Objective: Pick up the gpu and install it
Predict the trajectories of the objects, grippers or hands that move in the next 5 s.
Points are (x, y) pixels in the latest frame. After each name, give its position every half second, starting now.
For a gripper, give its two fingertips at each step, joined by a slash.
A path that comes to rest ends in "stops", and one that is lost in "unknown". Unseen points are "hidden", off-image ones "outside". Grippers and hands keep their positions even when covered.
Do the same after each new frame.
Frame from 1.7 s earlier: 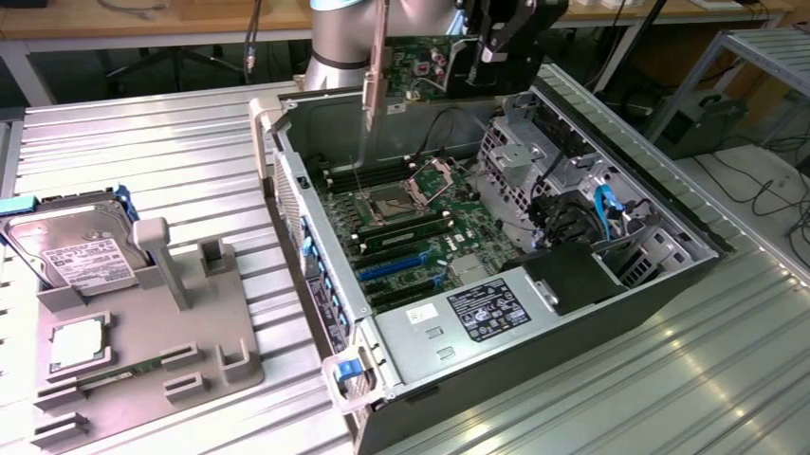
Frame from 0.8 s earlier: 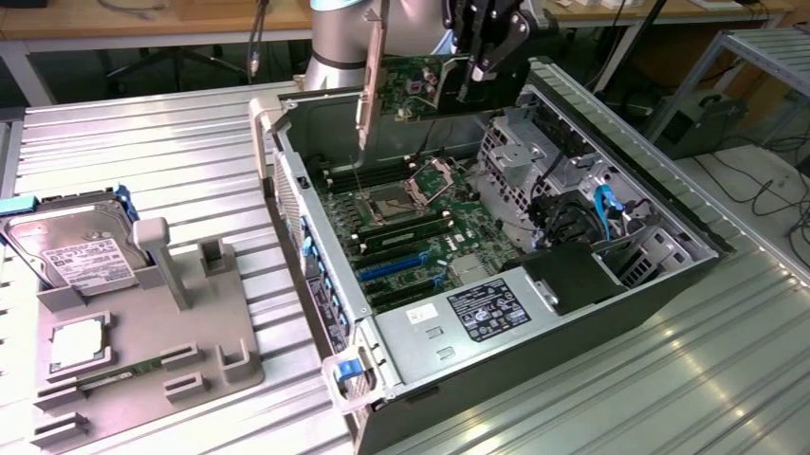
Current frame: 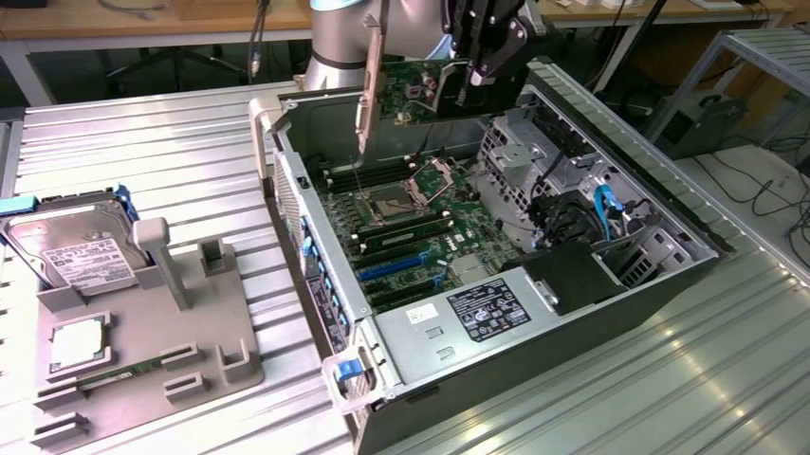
graphics card: (442, 91) (441, 93) (440, 96) (439, 98) (438, 101) (437, 103) (436, 106) (436, 108) (435, 112) (434, 116) (433, 119)
gripper: (458, 91)/(467, 102) (457, 93)/(466, 104) (457, 95)/(465, 106) (456, 98)/(465, 109) (455, 100)/(464, 111) (454, 103)/(463, 114) (454, 105)/(462, 116) (453, 107)/(462, 118) (452, 110)/(461, 121) (452, 114)/(460, 125) (451, 118)/(460, 129)

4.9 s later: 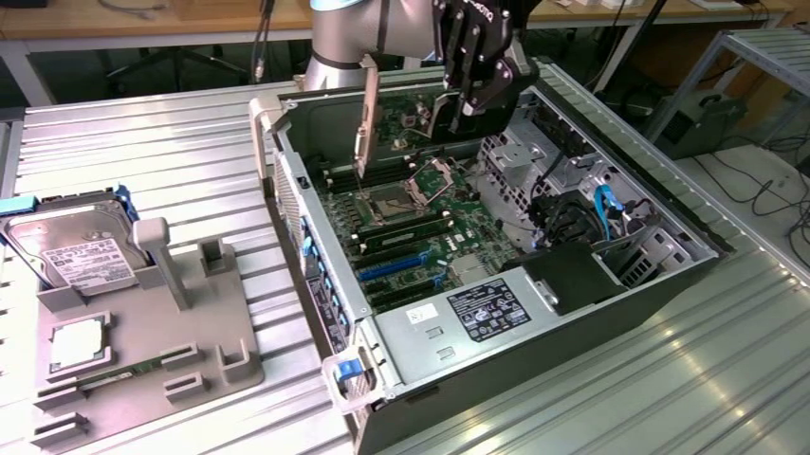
graphics card: (433, 119) (432, 122) (432, 124) (431, 127) (430, 130) (430, 133) (429, 136) (428, 140) (428, 143) (427, 147) (426, 150)
gripper: (452, 117)/(460, 128) (451, 120)/(459, 131) (450, 122)/(458, 133) (449, 125)/(458, 136) (449, 127)/(457, 138) (448, 130)/(456, 141) (447, 133)/(455, 144) (446, 135)/(454, 146) (446, 139)/(453, 150) (444, 142)/(452, 153) (443, 146)/(451, 157)

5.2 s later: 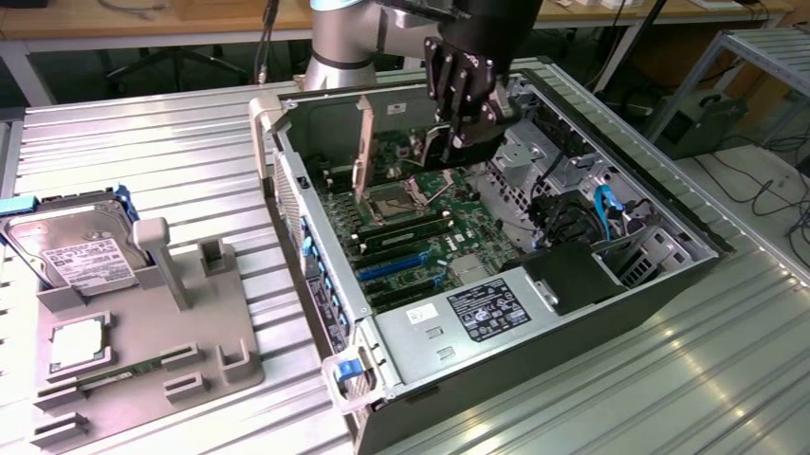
graphics card: (425, 152) (424, 157) (423, 163) (421, 170) (419, 177) (416, 185) (405, 193) (399, 200) (401, 205) (401, 213) (400, 220)
gripper: (443, 147)/(451, 158) (442, 152)/(449, 163) (440, 158)/(447, 169) (439, 166)/(447, 177) (438, 173)/(445, 184) (436, 179)/(443, 189) (421, 188)/(428, 199) (415, 195)/(421, 206) (418, 199)/(424, 210) (419, 207)/(426, 218) (417, 213)/(424, 223)

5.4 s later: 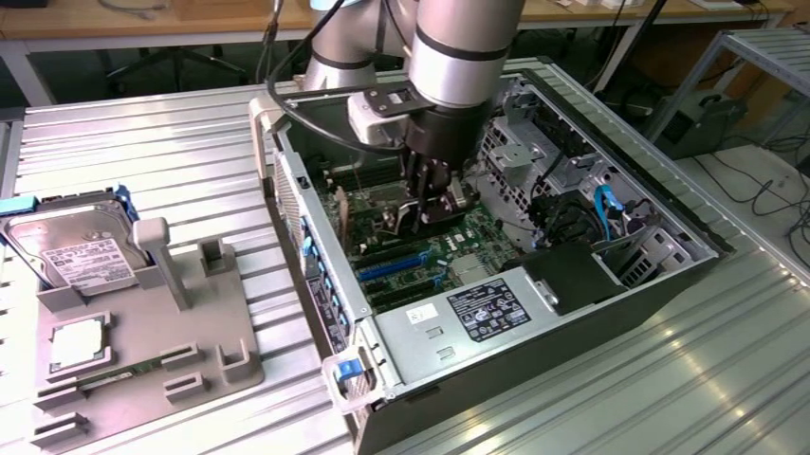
graphics card: (399, 225) (396, 229) (395, 233) (394, 236) (393, 240) (392, 243) (391, 246) stops
gripper: (415, 217)/(422, 228) (412, 222)/(418, 233) (411, 225)/(417, 236) (410, 230)/(416, 241) (408, 233)/(414, 244) (407, 236)/(412, 247) (405, 241)/(411, 251) (403, 243)/(409, 254) stops

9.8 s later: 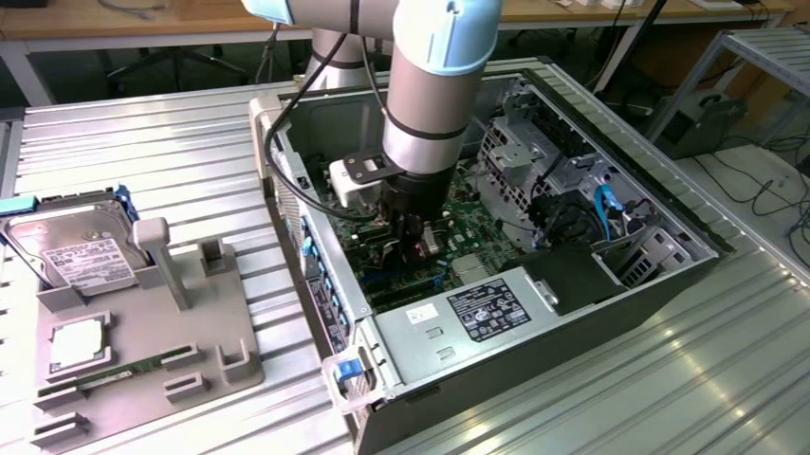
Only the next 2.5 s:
gripper: (396, 256)/(402, 266) (395, 253)/(403, 268) (399, 242)/(407, 257) (403, 231)/(411, 246) (405, 226)/(413, 241) (408, 233)/(409, 234)

